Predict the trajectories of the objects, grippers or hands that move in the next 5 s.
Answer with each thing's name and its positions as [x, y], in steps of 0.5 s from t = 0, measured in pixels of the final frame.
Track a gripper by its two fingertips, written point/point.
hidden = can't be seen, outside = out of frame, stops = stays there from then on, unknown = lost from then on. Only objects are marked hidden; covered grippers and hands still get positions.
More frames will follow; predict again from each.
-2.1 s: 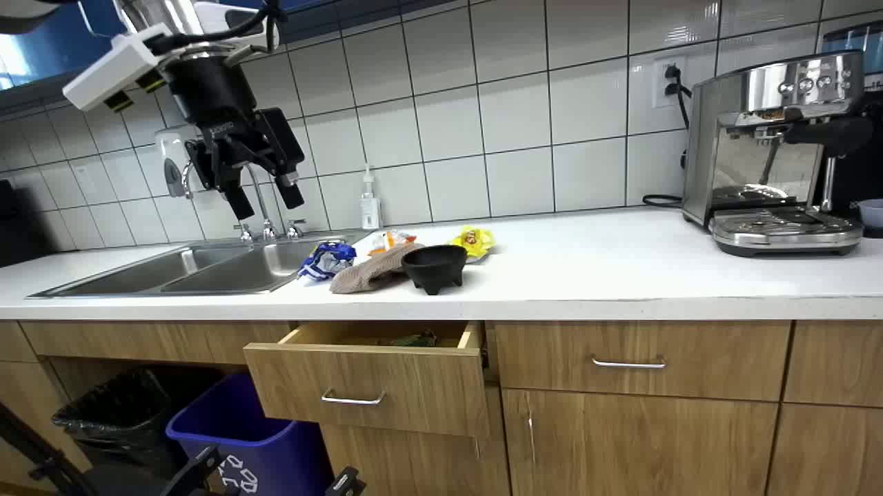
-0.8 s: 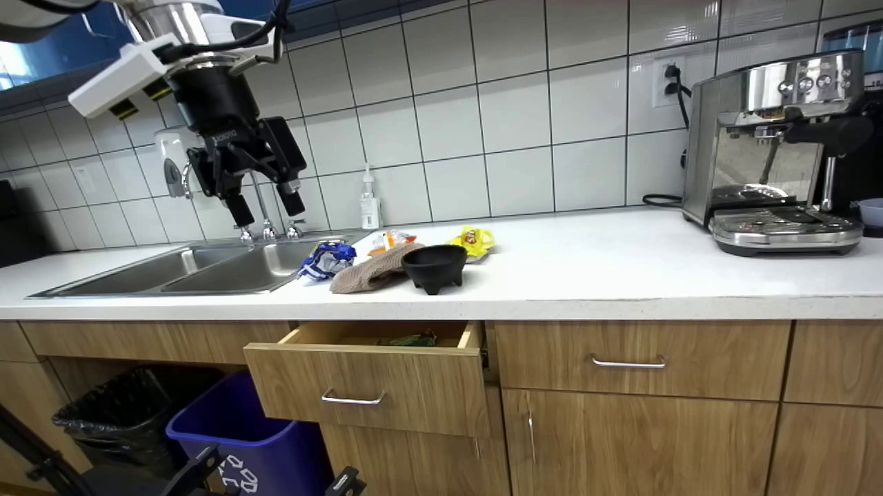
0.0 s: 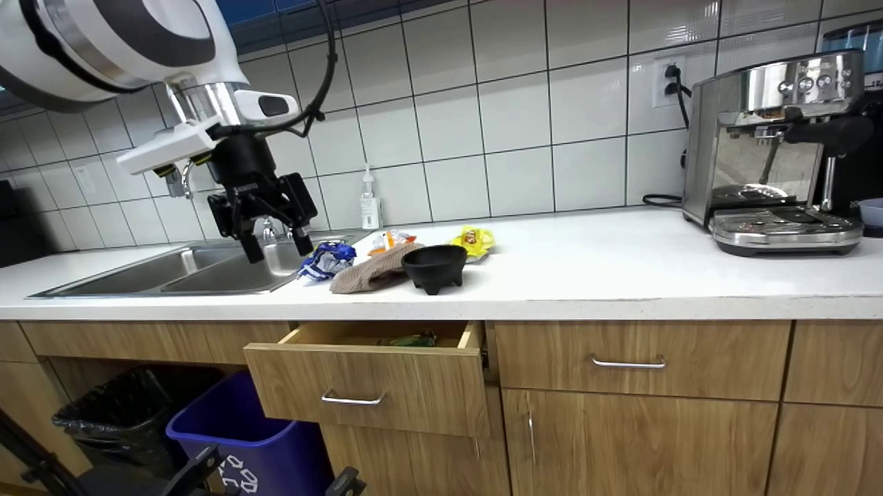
wooden drawer: [371, 379] [371, 379] [371, 379] [371, 379] [371, 379] [371, 379] [371, 379] [371, 379] [370, 382] [364, 387] [357, 394]
green snack bar: [408, 342] [408, 342] [408, 342] [408, 342] [408, 342] [408, 342] [408, 342] [408, 342] [407, 344] [401, 352] [395, 361]
gripper: [307, 251]/[259, 260] [320, 275]/[274, 280] [331, 294]/[285, 298] [347, 309]/[301, 313] [362, 323]/[318, 326] [367, 337]/[324, 340] [367, 345]/[323, 348] [366, 346]/[323, 349] [362, 352]/[318, 354] [354, 361]/[308, 363] [345, 372]/[298, 373]

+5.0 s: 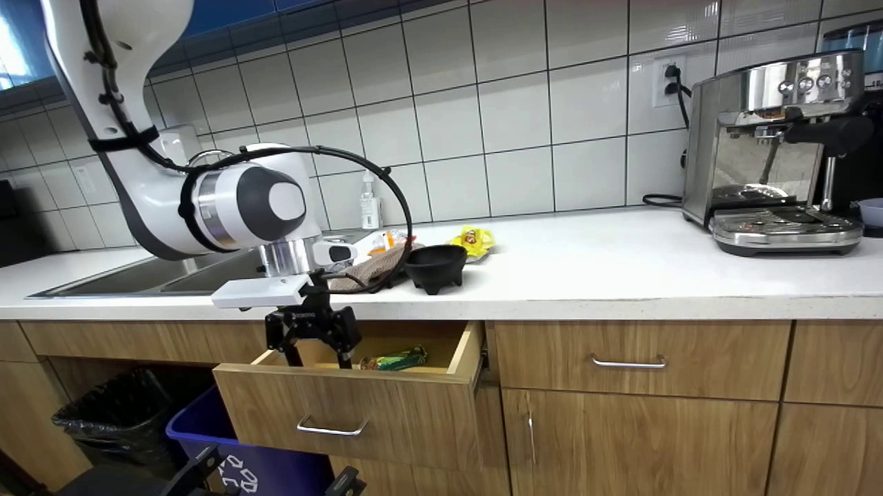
gripper: [345, 372]/[298, 373] [333, 386]/[284, 386] [329, 388]/[281, 387] [326, 356]/[279, 357] [326, 313]/[279, 317] [335, 271]/[289, 278] [345, 246]/[300, 254] [347, 236]/[304, 244] [335, 218]/[293, 227] stops

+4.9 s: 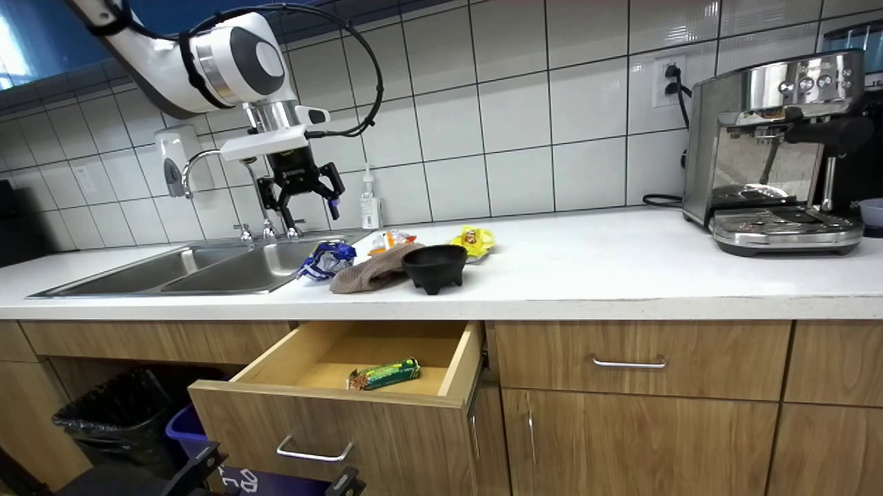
gripper: [336, 219]/[294, 228] [336, 219]/[294, 228] [337, 222]/[295, 231] [340, 228]/[299, 237] [343, 234]/[303, 242] [344, 240]/[305, 248] [343, 243]/[312, 250] [333, 250]/[326, 252] [330, 249]/[330, 249] [329, 240]/[328, 240] [319, 233]/[319, 233]

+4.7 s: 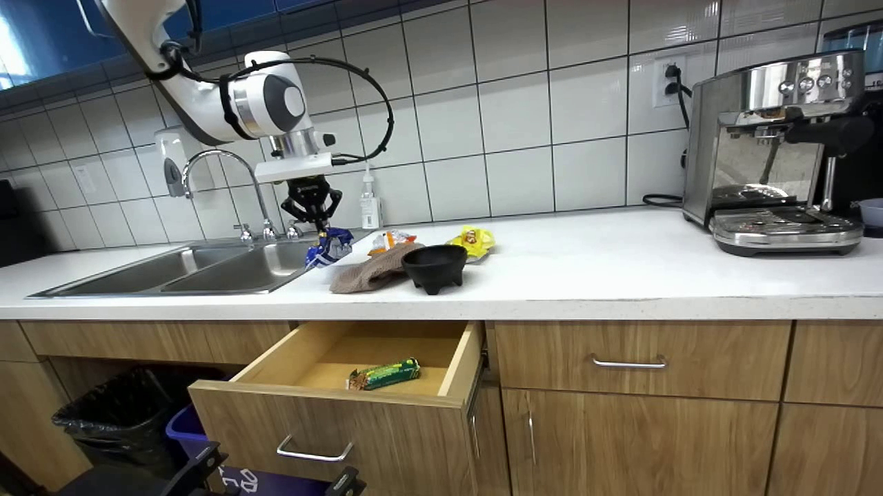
blue chip bag: [328, 247] [321, 249] [313, 251] [316, 258] [318, 266] [320, 274] [317, 296] [314, 319] [314, 338] [319, 351] [320, 350]
gripper: [325, 236]/[325, 237] [317, 233]/[316, 233] [309, 239]/[309, 239] [312, 242]/[312, 242] [321, 251]/[321, 251] [313, 260]/[312, 260] [298, 280]/[297, 280] [296, 303]/[296, 303] [305, 325]/[304, 325] [311, 339]/[311, 339] [312, 338]/[312, 338]

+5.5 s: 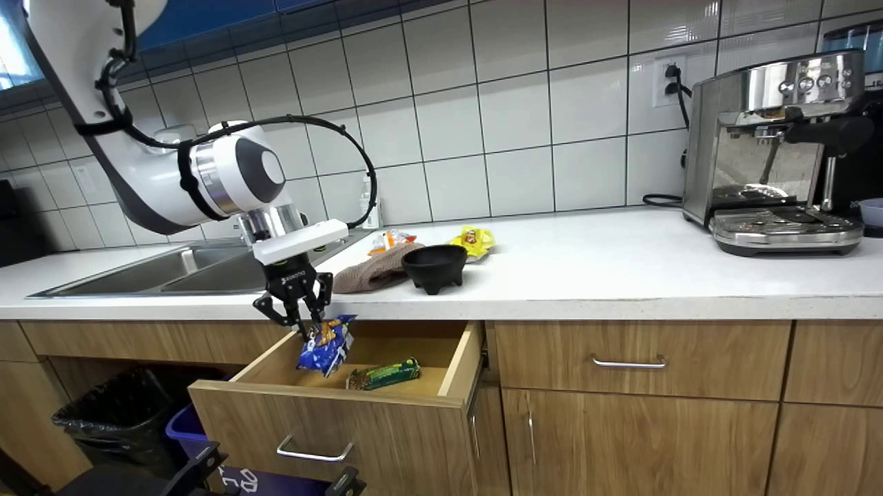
blue chip bag: [326, 344] [335, 365] stops
gripper: [320, 333]/[306, 340] [325, 317]/[287, 337] [319, 300]/[274, 321] [322, 270]/[276, 288] [347, 242]/[302, 257] [367, 226]/[322, 239] [366, 228]/[321, 241] [369, 227]/[323, 238] [387, 221]/[344, 227] [418, 218]/[380, 218] [439, 215]/[404, 212]

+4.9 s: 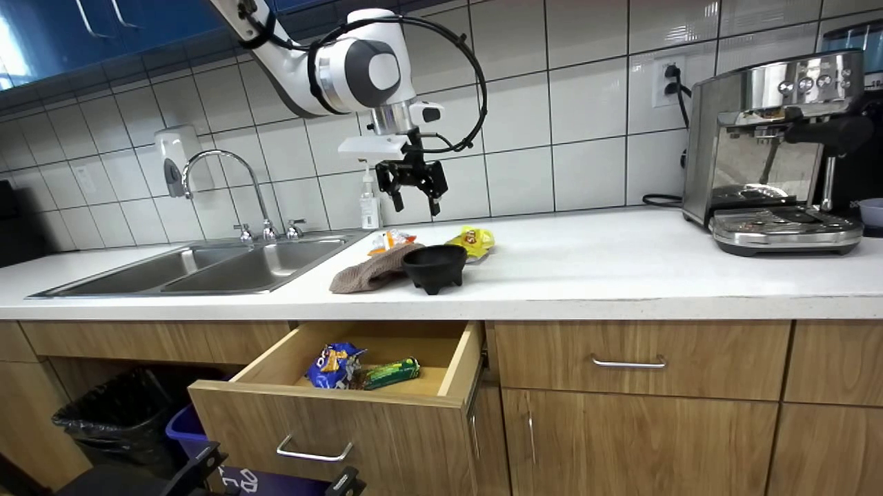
yellow chip bag: [470, 245] [470, 245] [470, 245] [470, 245] [470, 245] [470, 243] [467, 232] [461, 226] [454, 222] [446, 219] [435, 218]
gripper: [436, 214]/[401, 212] [455, 224]/[423, 220] [469, 234]/[439, 230] [474, 239]/[445, 235] [469, 242]/[457, 241] [465, 240]/[465, 240] [468, 229]/[468, 229] [466, 206]/[466, 206] [460, 205]/[460, 204] [448, 211]/[448, 211] [433, 210]/[433, 210]

